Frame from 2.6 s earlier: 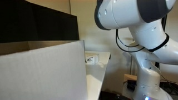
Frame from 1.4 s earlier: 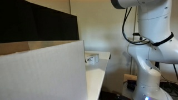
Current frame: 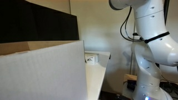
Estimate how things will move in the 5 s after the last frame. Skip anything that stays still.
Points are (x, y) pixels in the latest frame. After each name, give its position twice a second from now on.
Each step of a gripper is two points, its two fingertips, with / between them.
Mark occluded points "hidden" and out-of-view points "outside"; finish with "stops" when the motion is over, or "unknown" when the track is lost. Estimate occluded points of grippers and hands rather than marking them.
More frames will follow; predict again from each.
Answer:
red product box: hidden hidden (55, 0) (57, 2) (58, 4) (58, 5) (63, 6) (71, 7) (80, 8) (89, 8) (94, 10)
gripper: outside outside outside (59, 1)/outside (60, 4)/(64, 1) (60, 4)/(64, 1) (63, 7)/(67, 4) (72, 8)/(76, 5) (79, 11)/(83, 8) (89, 11)/(92, 8) (99, 11)/(101, 9)

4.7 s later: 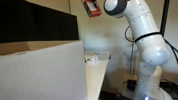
red product box: (92, 9) (95, 10) (97, 12) (98, 14) (95, 19) (97, 23) (101, 26) (103, 29) (103, 29) (100, 28) (99, 28)
gripper: (93, 10)/(96, 8) (100, 12)/(102, 10) (100, 13)/(102, 11) (99, 14)/(100, 13) (97, 19)/(98, 18) (98, 23)/(99, 22) (103, 26)/(103, 25) (105, 29)/(105, 27) (105, 29)/(105, 28) (101, 28)/(101, 28) (100, 28)/(100, 28)

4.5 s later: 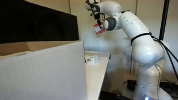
red product box: (99, 28) (99, 28) (98, 31) (98, 34) (97, 37) (96, 40) (94, 43) (92, 44) (89, 46) (87, 48) (85, 49)
gripper: (101, 28)/(101, 28) (100, 28)/(100, 29) (100, 31)/(100, 31) (99, 34)/(99, 34) (99, 37)/(99, 37) (98, 40)/(98, 40) (96, 43)/(96, 43) (92, 44)/(93, 44) (91, 45)/(92, 46) (88, 48)/(89, 48) (85, 49)/(86, 49)

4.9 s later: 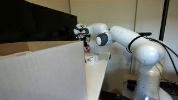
gripper: (86, 48)/(87, 49) (83, 49)/(85, 50) (81, 48)/(83, 50) (80, 45)/(82, 47) (82, 44)/(84, 44) (84, 40)/(85, 40) (84, 36)/(85, 36) (83, 30)/(85, 30) (82, 23)/(84, 24) (80, 17)/(82, 17) (81, 11)/(84, 10)

